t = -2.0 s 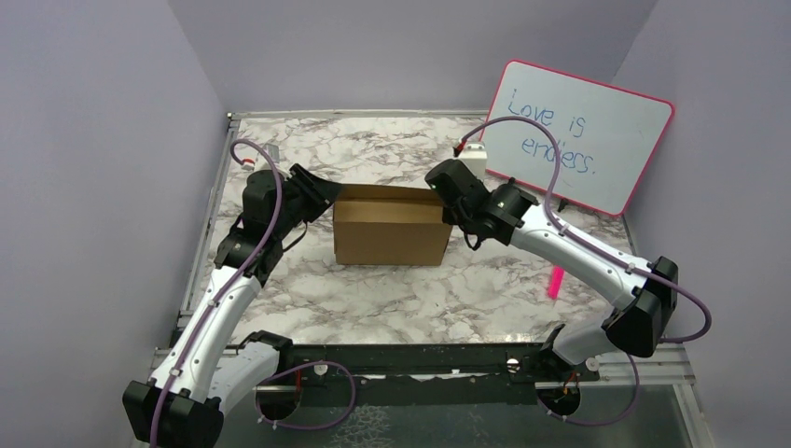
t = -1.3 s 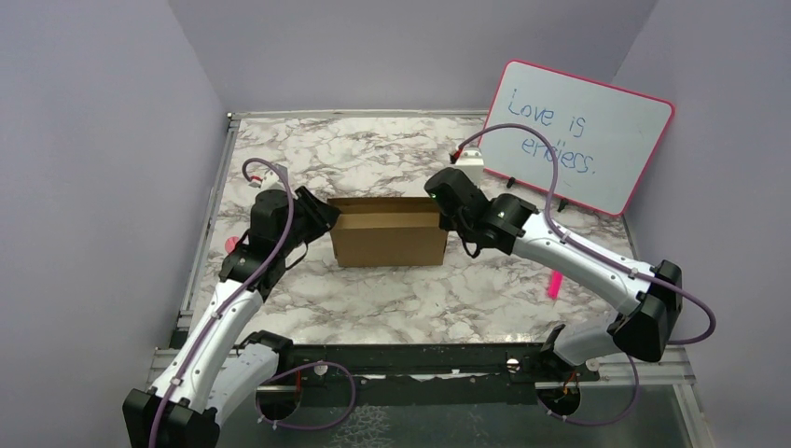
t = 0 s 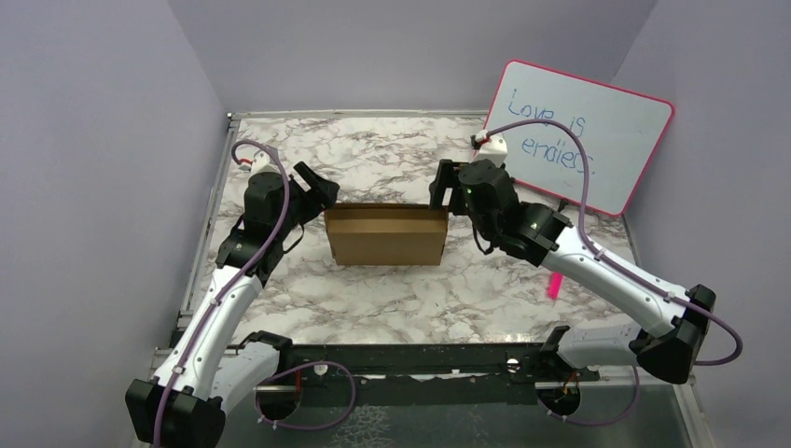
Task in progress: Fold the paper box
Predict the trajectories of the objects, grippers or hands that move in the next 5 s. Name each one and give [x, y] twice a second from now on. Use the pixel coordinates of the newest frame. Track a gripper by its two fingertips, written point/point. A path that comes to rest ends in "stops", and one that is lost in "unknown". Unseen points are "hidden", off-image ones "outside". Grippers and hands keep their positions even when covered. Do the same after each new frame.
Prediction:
robot's left gripper: [314, 198]/[337, 185] [321, 211]/[340, 200] [324, 224]/[341, 212] [326, 229]/[342, 215] [330, 230]/[342, 214] [329, 232]/[341, 216] [331, 230]/[343, 214] [335, 214]/[345, 201] [325, 205]/[340, 190] [316, 201]/[330, 185] [322, 211]/[330, 196]
robot's right gripper: [433, 185]/[466, 186] [432, 200]/[460, 203] [427, 209]/[454, 212] [424, 209]/[453, 211] [428, 207]/[457, 208] [438, 212]/[464, 215] [439, 225]/[458, 226] [434, 225]/[450, 222] [428, 219]/[449, 214] [435, 220]/[456, 216] [436, 223]/[454, 223]

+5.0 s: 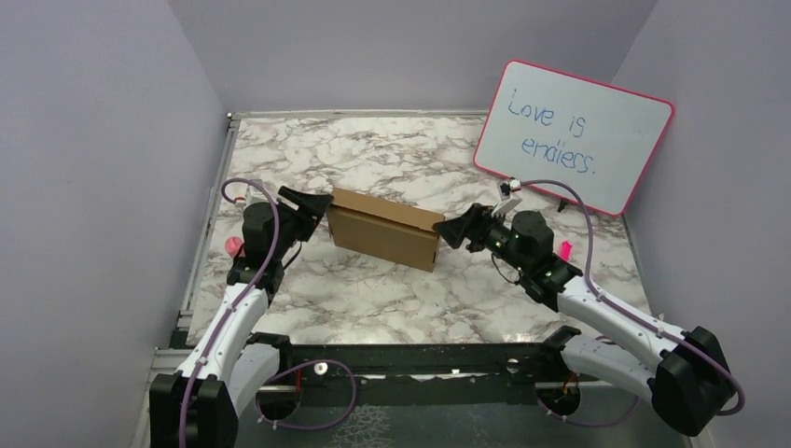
brown cardboard box: [384, 229] [384, 229] [385, 225] [386, 221] [388, 218] [390, 217] [392, 214] [394, 218] stops
robot's left gripper: [322, 211]/[330, 196] [326, 210]/[330, 200] [325, 214]/[327, 205] [324, 209]/[327, 202] [326, 207]/[329, 201] [328, 206]/[331, 200] [329, 197]/[333, 192] [318, 190]/[328, 180] [329, 199]/[339, 190] [334, 199]/[341, 193] [337, 199]/[341, 195]
robot's right gripper: [436, 224]/[454, 223] [436, 225]/[448, 226] [440, 224]/[448, 225] [439, 215]/[447, 217] [441, 214]/[447, 216] [445, 210]/[450, 212] [447, 200]/[454, 204] [451, 197]/[460, 202] [452, 193]/[460, 197] [453, 199]/[458, 201] [456, 201]/[460, 202]

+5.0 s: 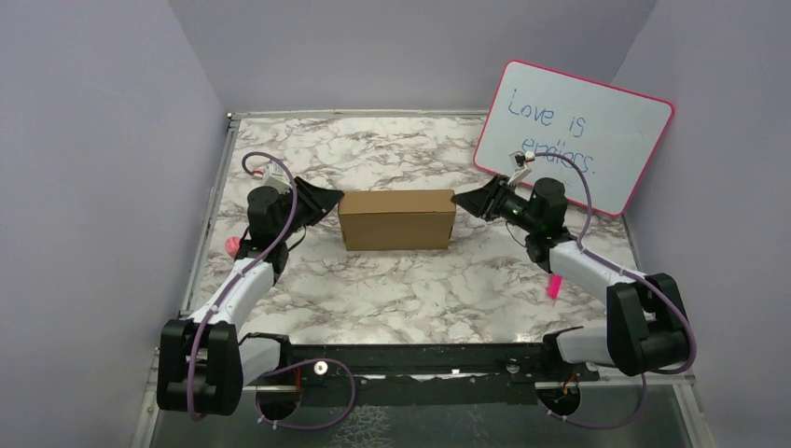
brown cardboard box: [395, 219] [400, 219] [400, 219] [400, 219] [400, 219] [397, 211] [394, 203] [392, 199] [391, 210] stops
robot's left gripper: [337, 199]/[341, 195] [327, 196]/[343, 189] [343, 160]/[373, 172] [391, 170]/[405, 203] [403, 193]/[409, 225] [408, 194]/[413, 218] [389, 184]/[396, 206] [399, 189]/[409, 222] [404, 202]/[416, 236] [333, 173]/[365, 183] [250, 163]/[293, 159]
robot's right gripper: [456, 201]/[460, 202] [458, 197]/[468, 197] [469, 185]/[490, 179] [477, 190]/[502, 180] [480, 191]/[506, 180] [480, 192]/[506, 181] [481, 195]/[507, 184] [482, 194]/[508, 184] [483, 194]/[511, 185] [496, 193]/[528, 191] [534, 189]/[571, 198]

